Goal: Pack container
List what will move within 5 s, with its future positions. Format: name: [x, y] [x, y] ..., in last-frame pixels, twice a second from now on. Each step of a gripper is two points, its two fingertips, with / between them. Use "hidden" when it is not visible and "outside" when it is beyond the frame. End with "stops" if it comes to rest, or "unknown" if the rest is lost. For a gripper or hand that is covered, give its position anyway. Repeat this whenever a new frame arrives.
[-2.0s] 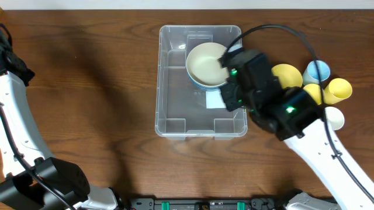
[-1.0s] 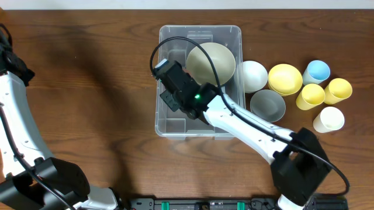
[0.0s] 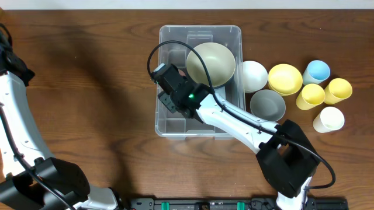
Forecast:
white cup: [329, 120] [329, 120] [329, 120] [328, 120] [323, 120] [317, 124] [290, 75] [249, 73] [208, 72] [175, 72] [175, 77]
robot's right gripper: [166, 95]/[177, 86] [214, 71]/[232, 65] [320, 79]/[340, 88] [331, 111]/[346, 125] [320, 123]/[333, 135] [325, 133]/[325, 133] [298, 76]/[298, 76] [221, 58]/[221, 58] [188, 66]/[188, 66] [186, 67]/[186, 67] [181, 69]/[198, 62]

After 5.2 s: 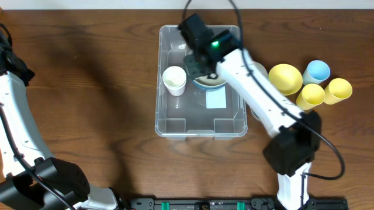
robot's right gripper: [195, 69]/[212, 64] [300, 54]/[322, 60] [359, 79]/outside [342, 94]/[356, 107] [337, 93]/[349, 105] [333, 90]/[344, 103] [334, 90]/[344, 103] [353, 93]/[362, 108] [353, 88]/[361, 101] [347, 87]/[357, 98] [341, 91]/[352, 102]

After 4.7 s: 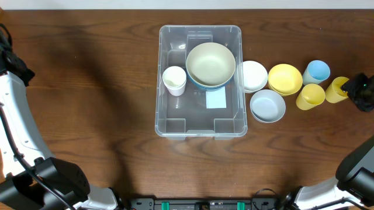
yellow cup: [339, 90] [338, 90] [337, 97] [346, 73] [247, 47] [203, 56] [177, 71] [174, 75] stops
robot's right gripper: [346, 86]/[356, 98] [342, 93]/[350, 101] [346, 106]/[347, 107] [353, 78]/[353, 78] [254, 43]/[254, 43] [193, 59]/[194, 58] [189, 64]/[192, 63] [192, 69]/[203, 65] [277, 63]/[292, 65] [319, 77]/[335, 83] [322, 93]/[338, 102]

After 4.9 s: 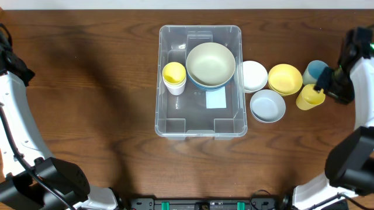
yellow cup: [310, 97] [310, 97] [307, 99] [307, 107] [307, 107] [307, 107] [306, 107] [304, 107] [302, 88] [231, 76] [196, 86]
robot's right gripper: [320, 92]/[336, 100] [310, 97]/[324, 105] [311, 107]/[315, 110] [330, 100]/[330, 100] [331, 91]/[344, 98] [318, 102]/[331, 111] [312, 106]/[322, 113] [312, 113]/[312, 113] [310, 88]/[310, 88] [238, 65]/[238, 65] [191, 88]/[191, 88]

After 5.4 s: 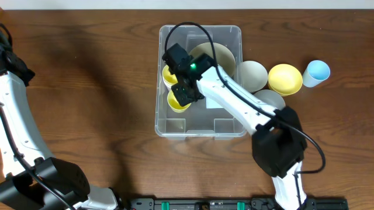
light blue cup: [316, 73] [316, 73] [316, 73] [316, 73] [316, 73] [316, 74] [315, 75] [314, 77] [313, 73] [314, 61] [238, 77]
robot's right gripper: [188, 96]/[188, 96] [183, 98]/[189, 95] [184, 95]/[191, 92] [247, 66]/[264, 66] [344, 59]/[367, 74] [327, 68]/[345, 80] [317, 79]/[329, 87] [322, 81]/[325, 83] [322, 83]/[322, 83] [329, 67]/[329, 67] [249, 73]/[249, 73]

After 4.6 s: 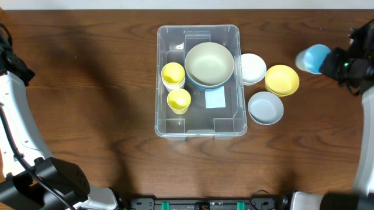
light blue cup: [314, 59] [227, 79] [178, 110] [175, 120] [175, 121] [176, 121] [177, 122] [177, 125] [177, 126] [176, 114] [179, 100]
robot's right gripper: [325, 64]/[325, 64] [237, 76]/[238, 76] [190, 91]/[191, 90] [190, 94]/[192, 93] [191, 107]/[198, 104] [175, 127]/[187, 117] [181, 125]/[192, 117] [185, 124]/[191, 120] [188, 122]/[188, 122] [181, 106]/[181, 106] [193, 89]/[193, 89]

